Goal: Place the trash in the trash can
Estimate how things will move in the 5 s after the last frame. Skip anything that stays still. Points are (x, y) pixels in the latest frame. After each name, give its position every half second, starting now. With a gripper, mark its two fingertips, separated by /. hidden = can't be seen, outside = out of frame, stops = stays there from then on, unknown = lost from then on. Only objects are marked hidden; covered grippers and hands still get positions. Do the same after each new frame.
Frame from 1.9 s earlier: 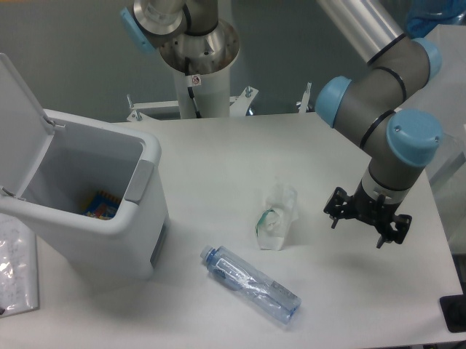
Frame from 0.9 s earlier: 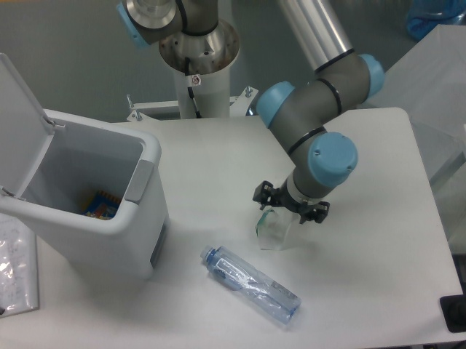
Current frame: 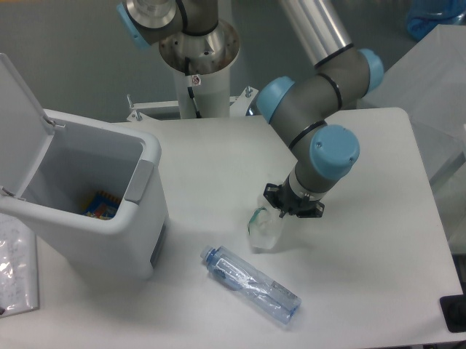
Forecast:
crumpled white plastic wrapper: (267, 223) (265, 235) (240, 237) (166, 212) (113, 196) (95, 198) (107, 211) (111, 212) stops
gripper: (283, 214)/(283, 214) (288, 223)/(288, 223) (269, 228)/(269, 228) (198, 190)/(198, 190) (127, 167)/(127, 167) (136, 179)/(91, 142) (175, 189)/(127, 155) (275, 238)/(228, 220) (316, 272)/(276, 279) (305, 288)/(268, 303) (298, 290)/(263, 306)

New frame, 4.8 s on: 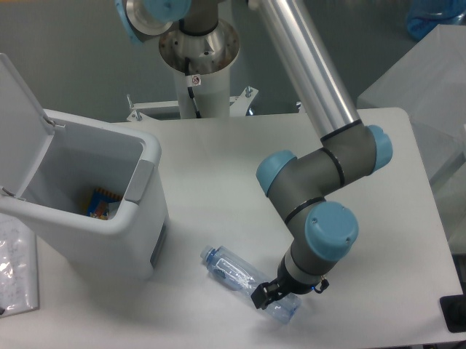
clear plastic bottle: (252, 284) (250, 284) (260, 263) (263, 263) (273, 269) (265, 271) (207, 247) (112, 211) (68, 193) (83, 192) (99, 190)
gripper: (300, 289)/(264, 305) (297, 297)/(262, 314) (288, 304)/(268, 312) (288, 305)/(271, 312) (300, 316)/(279, 320) (297, 315)/(269, 312) (219, 283)/(185, 269) (100, 242)/(63, 221) (50, 226)/(16, 204) (63, 231)/(29, 210) (88, 220)/(32, 183)

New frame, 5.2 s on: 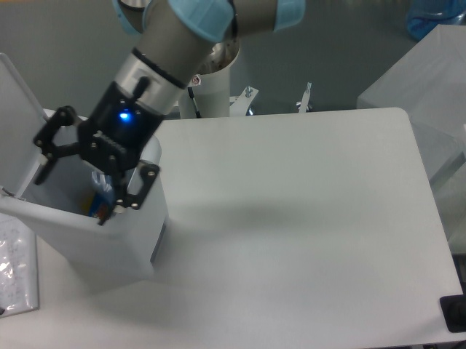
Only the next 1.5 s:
clear plastic bottle: (104, 190) (101, 207) (106, 207) (106, 207)
gripper: (95, 219)/(38, 182) (228, 225)/(171, 199) (360, 243)/(305, 232) (376, 247)/(331, 231)

